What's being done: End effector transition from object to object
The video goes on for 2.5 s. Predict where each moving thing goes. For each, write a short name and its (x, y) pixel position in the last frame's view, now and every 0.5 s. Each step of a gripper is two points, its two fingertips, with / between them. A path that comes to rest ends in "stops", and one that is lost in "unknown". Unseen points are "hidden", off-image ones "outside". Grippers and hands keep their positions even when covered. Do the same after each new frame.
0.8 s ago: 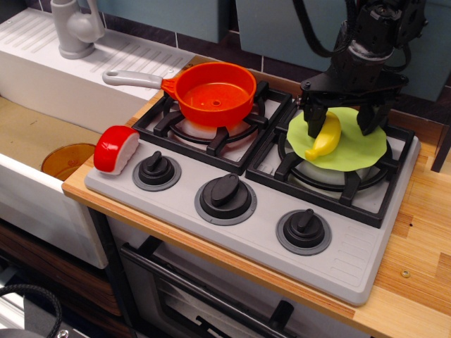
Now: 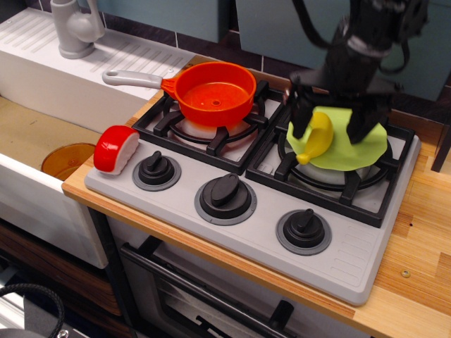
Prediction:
black robot gripper: (297, 137)/(354, 142) (241, 92)/(299, 100) (164, 57)/(221, 65) (103, 51)/(156, 60) (91, 85)/(144, 95) (78, 107)/(130, 116)

